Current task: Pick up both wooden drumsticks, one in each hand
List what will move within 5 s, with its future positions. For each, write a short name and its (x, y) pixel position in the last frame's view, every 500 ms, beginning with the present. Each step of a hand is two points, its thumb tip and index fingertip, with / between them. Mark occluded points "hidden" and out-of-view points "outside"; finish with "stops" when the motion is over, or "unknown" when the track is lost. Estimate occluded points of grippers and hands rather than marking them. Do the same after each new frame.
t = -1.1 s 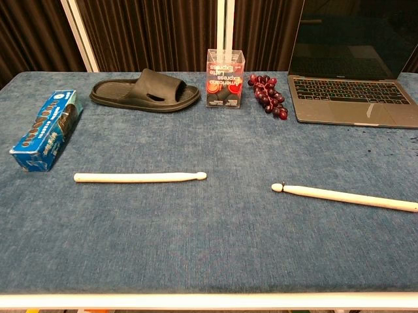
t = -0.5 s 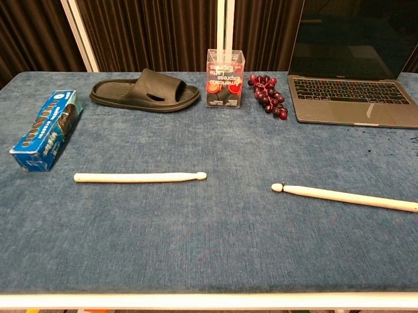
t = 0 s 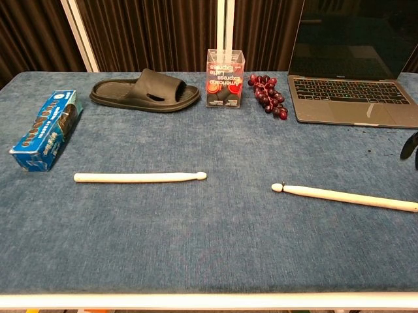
wooden drumstick with black band: (347, 198) (347, 198) (347, 198) (348, 196) (357, 164) (397, 68) (414, 64) (414, 74) (414, 81) (414, 88) (383, 100)
plain wooden drumstick: (140, 177) (140, 177) (140, 177) (140, 177) (140, 177) (140, 177) (140, 177) (140, 177) (140, 177) (141, 171) (150, 133)
left robot hand: outside outside outside outside outside (24, 152)/(38, 114) (82, 188)/(88, 160) (98, 186)/(98, 169) (99, 184)/(93, 173) (102, 181)/(94, 172) (113, 157)/(103, 150)
right robot hand: (417, 190)/(402, 158) (404, 211)/(392, 186) (394, 208)/(385, 193) (384, 206)/(377, 194) (385, 199)/(378, 187) outside outside outside outside outside (406, 135)/(402, 120)

